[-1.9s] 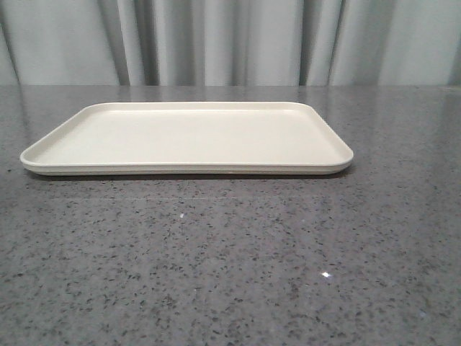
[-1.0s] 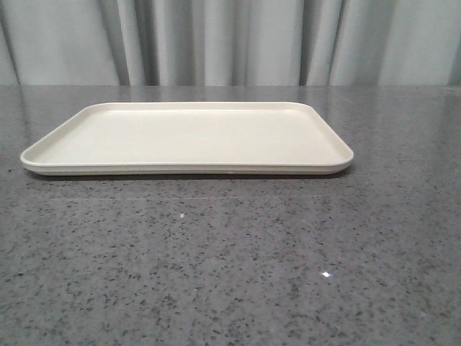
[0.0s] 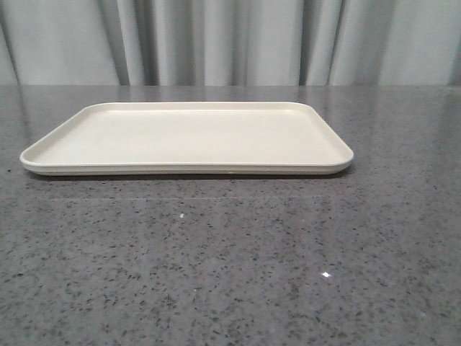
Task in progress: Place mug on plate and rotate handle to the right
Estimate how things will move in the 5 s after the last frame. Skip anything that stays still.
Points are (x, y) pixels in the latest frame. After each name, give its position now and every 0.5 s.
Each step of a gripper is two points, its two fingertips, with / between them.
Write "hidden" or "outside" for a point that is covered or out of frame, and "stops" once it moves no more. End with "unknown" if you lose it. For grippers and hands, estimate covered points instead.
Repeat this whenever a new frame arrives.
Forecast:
white smiley mug with black handle: hidden hidden hidden hidden hidden hidden hidden (130, 16) (154, 48) (178, 81) (186, 93)

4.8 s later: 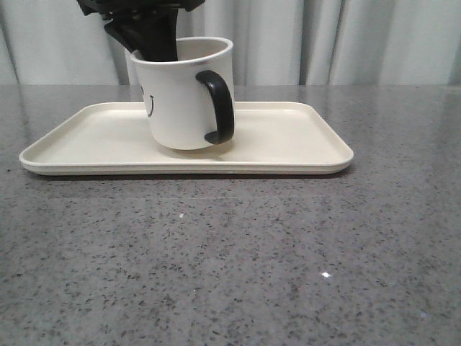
white smiley mug with black handle: (186, 92) (186, 94) (184, 98) (184, 103) (185, 104) (187, 108) stops
left gripper: (166, 84)/(158, 82) (166, 86)/(157, 84) (165, 89)/(156, 87) (165, 95)/(156, 93) (166, 95)/(155, 93) (172, 91)/(152, 88) (174, 54)/(151, 52) (171, 4)/(148, 3) outside outside outside

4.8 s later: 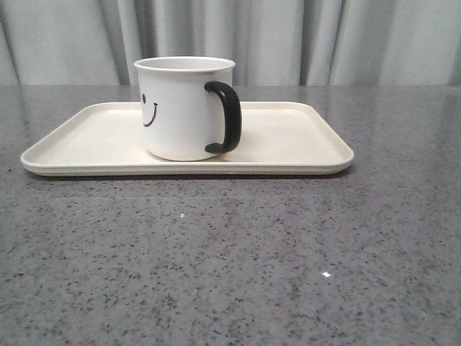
right gripper: outside outside outside outside outside outside (206, 20)/(246, 54) (196, 50)/(239, 81) (197, 56)/(241, 86) (197, 58)/(242, 88) (195, 59)/(239, 88)

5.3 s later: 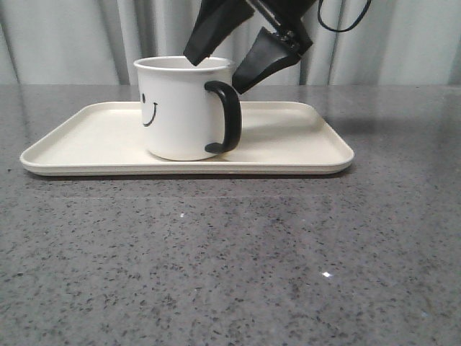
white smiley mug with black handle: (187, 108) (190, 107) (189, 59) (196, 23) (213, 39) (209, 63) (209, 90) (207, 97) (207, 97) stops
right gripper: (191, 60)/(236, 88) (204, 79)/(228, 96) (218, 76)/(225, 83) outside outside (213, 46)/(220, 49) (211, 75)/(218, 78) (210, 84)/(216, 86) (209, 83)/(215, 86) stops

